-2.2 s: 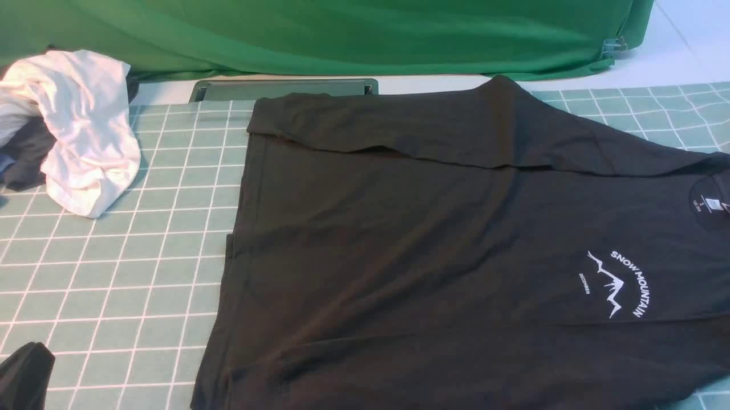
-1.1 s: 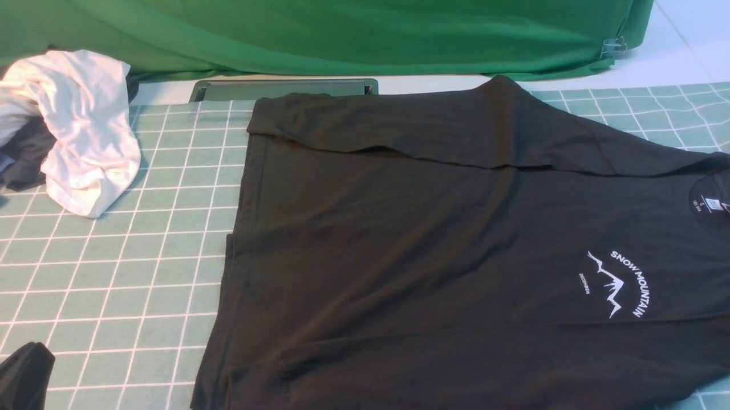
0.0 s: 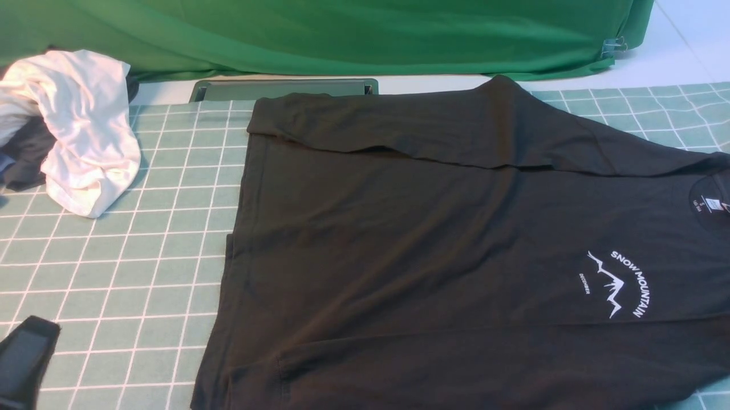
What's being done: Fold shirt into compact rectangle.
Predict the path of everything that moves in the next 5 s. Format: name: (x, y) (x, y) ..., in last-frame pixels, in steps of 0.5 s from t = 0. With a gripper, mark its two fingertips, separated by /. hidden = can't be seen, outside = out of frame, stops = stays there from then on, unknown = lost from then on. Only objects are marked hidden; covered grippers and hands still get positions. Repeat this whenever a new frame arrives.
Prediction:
black long-sleeve shirt: (468, 257) (468, 257) (468, 257) (468, 257) (468, 257) (468, 257) (468, 257) (468, 257) (468, 257) (463, 252) (456, 244)
robot's left gripper: (40, 333)/(41, 332) (36, 323)/(36, 322) outside outside (220, 388)/(243, 380) (218, 380)/(258, 369) (240, 373)/(246, 372) (241, 383)/(243, 383) (244, 349)/(246, 349) (258, 247)/(259, 246) (252, 139)/(254, 138)
robot's right gripper: outside outside outside outside outside outside outside outside outside outside (727, 261)/outside

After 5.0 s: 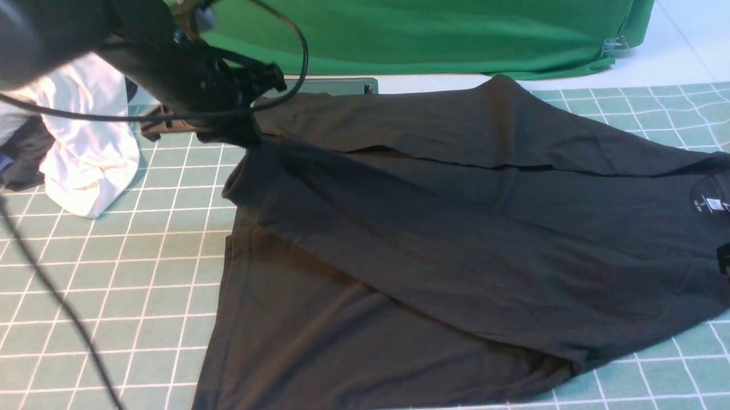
robot's left gripper: (252, 139)/(254, 138) (255, 144)/(265, 141) (250, 129)/(273, 115) (276, 140)/(295, 123) (283, 132)/(285, 130) (271, 48)/(272, 47) (243, 89)/(245, 88) (269, 237)/(271, 237) (251, 269)/(259, 266) (237, 259)/(273, 245) (235, 273)/(267, 261)

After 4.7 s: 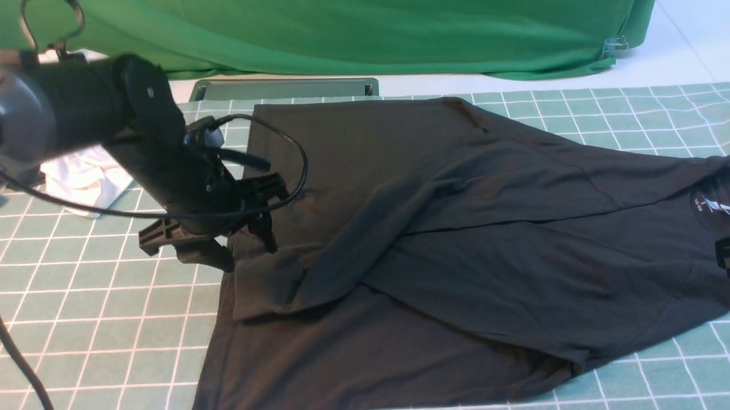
robot's left gripper: (235, 262)/(270, 248) (238, 280)/(268, 267) (194, 214)/(229, 203) (168, 370)/(207, 355) (188, 400)/(225, 384) (190, 407)/(227, 390) outside/(235, 394) outside/(237, 396) outside (202, 384)/(204, 384) (189, 381)/(191, 381)
robot's right gripper: (725, 254)/outside (725, 254)/outside (725, 253)/outside (725, 256)/outside (725, 256)/outside (725, 256)/outside (725, 258)/outside (725, 258)/outside (725, 258)/outside (675, 304)/(700, 298) outside/(614, 375)

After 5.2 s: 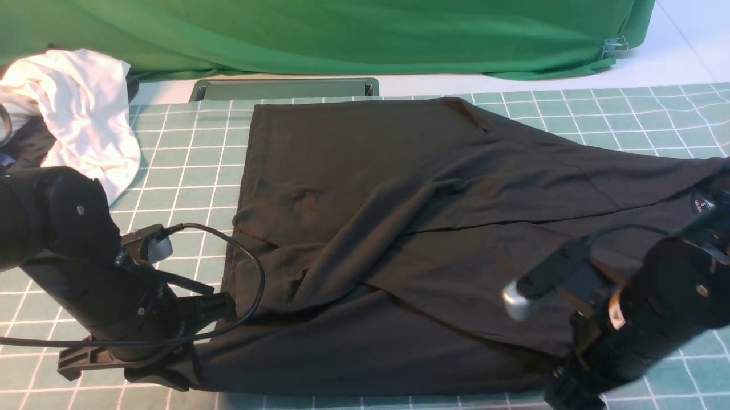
black long-sleeve shirt: (456, 248) (456, 248) (456, 248) (456, 248) (456, 270) (456, 286) (462, 252) (463, 228) (461, 206) (459, 187) (459, 191)
robot's left gripper: (189, 379)/(191, 379) (190, 379)/(192, 379) (192, 377)/(193, 377) (192, 377)/(194, 376) (175, 369)/(177, 368) (162, 393)/(164, 392) (216, 241)/(218, 240) (245, 136)/(246, 136) (233, 131)/(234, 130) (246, 104)/(247, 103) (241, 111)/(258, 96)
robot's right gripper: (558, 402)/(599, 365) (551, 380)/(581, 344) (574, 401)/(602, 351) (553, 391)/(570, 348) outside/(578, 408) outside (579, 313)/(583, 310) (561, 210)/(565, 207) (515, 141)/(518, 139) (510, 131)/(515, 128) (499, 137)/(522, 121)

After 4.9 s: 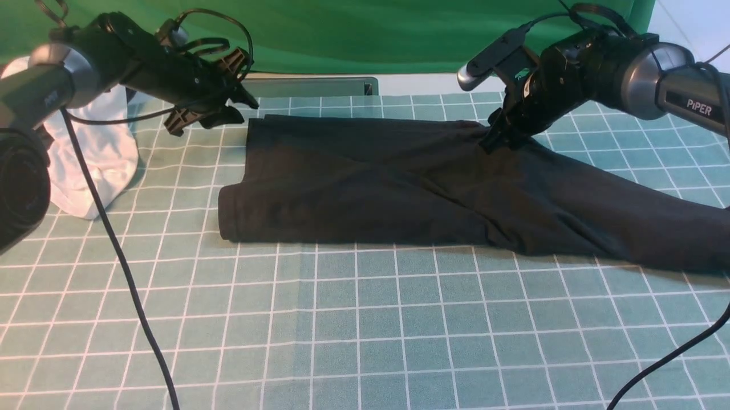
robot's left gripper: (241, 113)/(254, 102) (221, 23)/(239, 6) (294, 136)/(296, 136) (270, 242)/(271, 242) (221, 236)/(222, 236) (214, 244)/(246, 234) (218, 258)/(251, 249) (225, 259)/(226, 259) (219, 257)/(220, 256) (219, 257)/(220, 256) (222, 276)/(223, 276)
robot's right gripper: (499, 138)/(521, 122) (540, 59)/(543, 58) (577, 43)/(580, 43) (627, 190)/(630, 189) outside outside outside outside outside outside outside

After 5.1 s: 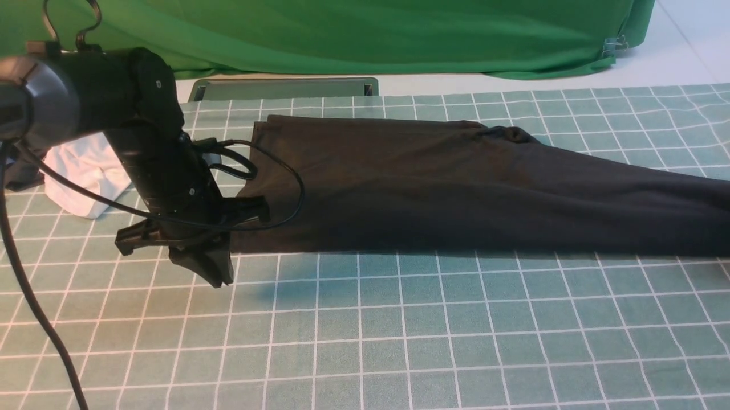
black long-sleeve shirt: (468, 194) (468, 194) (469, 194) (470, 194) (470, 194) (472, 197) (481, 244) (493, 306) (493, 307) (485, 307) (444, 306)
robot's left gripper: (222, 279)/(225, 279) (217, 222)/(253, 213) (231, 250)/(268, 238) (259, 243)/(262, 242) (259, 243)/(261, 242) (259, 241)/(262, 240) (263, 301)/(266, 300) (287, 389)/(290, 389) (251, 406)/(279, 405) (197, 256)/(228, 255) (175, 206)/(177, 206)
robot's right gripper: outside outside outside outside (719, 222)/outside (728, 228)/outside outside outside outside outside (456, 208)/(464, 208)

